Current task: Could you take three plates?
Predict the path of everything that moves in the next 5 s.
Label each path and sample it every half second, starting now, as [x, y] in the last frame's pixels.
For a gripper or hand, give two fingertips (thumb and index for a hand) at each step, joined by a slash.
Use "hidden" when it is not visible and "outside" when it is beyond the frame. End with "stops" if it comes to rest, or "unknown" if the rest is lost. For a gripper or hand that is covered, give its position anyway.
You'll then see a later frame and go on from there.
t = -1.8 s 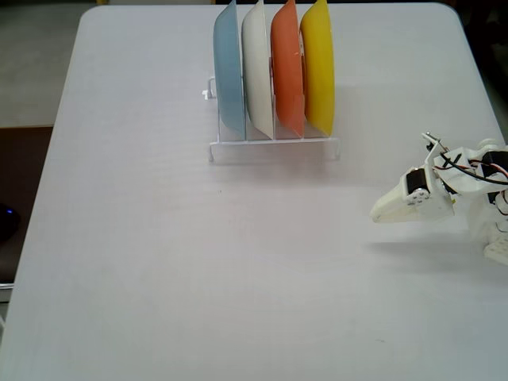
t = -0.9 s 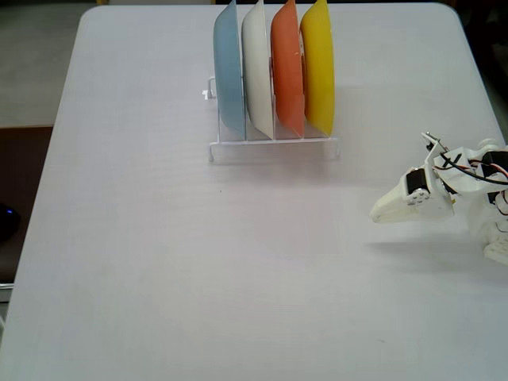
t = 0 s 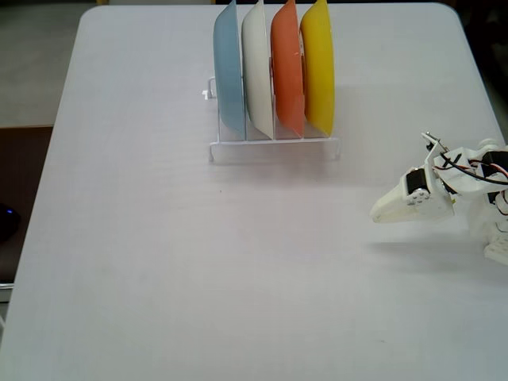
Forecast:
yellow plate: [318, 67] [318, 67] [318, 67] [318, 67] [318, 67] [318, 67] [318, 67] [318, 67] [337, 63] [361, 57] [376, 64]
gripper: [370, 211]/[370, 211] [370, 211]/[370, 211] [370, 211]/[370, 211] [370, 211]/[370, 211] [371, 209]/[371, 208] [367, 119]/[367, 118] [353, 56]/[335, 46] [339, 53]/[318, 45] [334, 44]/[333, 43] outside outside

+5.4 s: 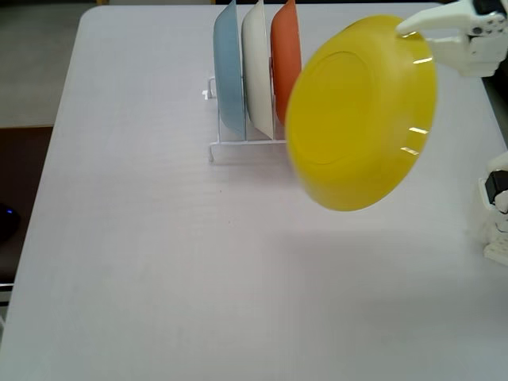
yellow plate: [361, 113] [310, 114] [298, 119] [287, 123] [284, 132] [266, 151] hidden hidden hidden hidden hidden
orange plate: [287, 68] [287, 68] [287, 68] [287, 68] [287, 68] [287, 68] [287, 68] [287, 68] [291, 68] [302, 69] [333, 57]
human hand: outside outside outside [193, 64]/[227, 82] [217, 80]/[230, 98] [203, 98]/[213, 117] outside outside outside outside outside
gripper: [399, 30]/[399, 29] [367, 26]/[367, 26] [342, 36]/[342, 35] [342, 35]/[343, 34] [339, 39]/[339, 38] [336, 68]/[337, 18] [341, 38]/[339, 33] [320, 45]/[295, 31] [300, 48]/[282, 39] [305, 35]/[304, 35] [342, 1]/[342, 0]

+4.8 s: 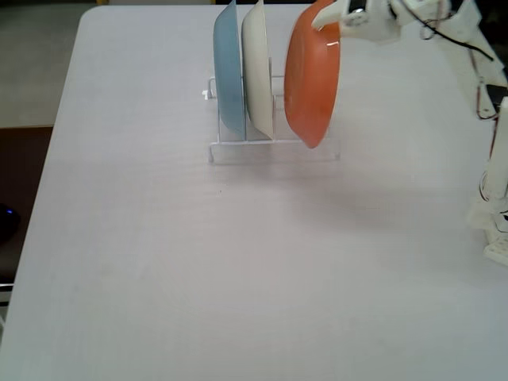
orange plate: [313, 71] [351, 67] [354, 104] [336, 120] [324, 119] [301, 121] [238, 130] [175, 140] hidden hidden hidden
human hand: outside outside outside outside outside [255, 215]/[254, 194] [196, 196]/[194, 194] [137, 177]/[135, 194] outside outside outside
gripper: [321, 23]/[320, 23] outside [381, 40]/[382, 39] [380, 30]/[381, 29] [370, 35]/[371, 34] [365, 30]/[366, 29] [355, 34]/outside [327, 58]/[321, 24] [338, 35]/outside [302, 41]/[280, 27] [274, 37]/[254, 26]

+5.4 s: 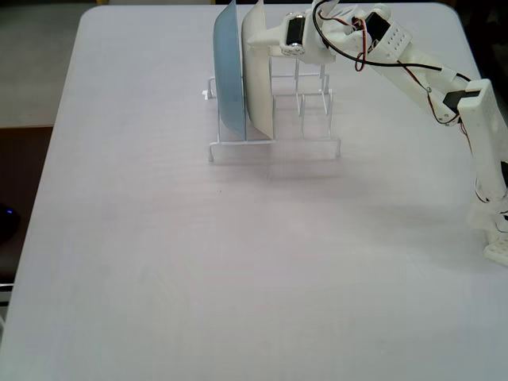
cream white plate: [258, 69] [269, 68] [307, 44] [333, 85] [342, 114] [347, 120] [342, 126] [336, 125] [280, 179] [147, 314] hidden
human hand: outside outside outside outside outside [21, 217]/[40, 198] [169, 85]/[195, 116] [210, 81]/[228, 90] [200, 126]/[217, 118] [111, 244]/[139, 226] outside
gripper: [265, 48]/[255, 42] [275, 40]/[275, 40] outside outside [411, 19]/[412, 18] [420, 24]/[421, 22] [411, 32]/[412, 32] [402, 33]/[402, 32] [393, 30]/outside [389, 35]/outside [365, 106]/[362, 75]

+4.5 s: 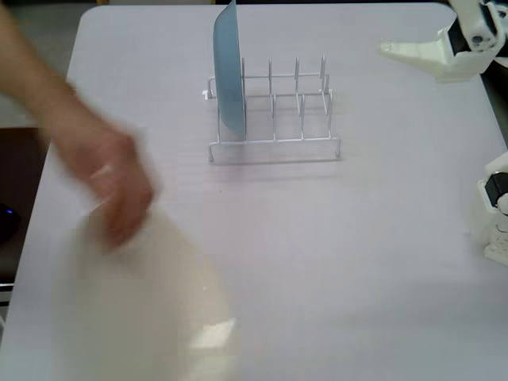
gripper: [389, 35]/outside [365, 106]/[362, 75] [373, 164]/[373, 163] [370, 197]/[370, 197] [369, 208]/[369, 208] stops

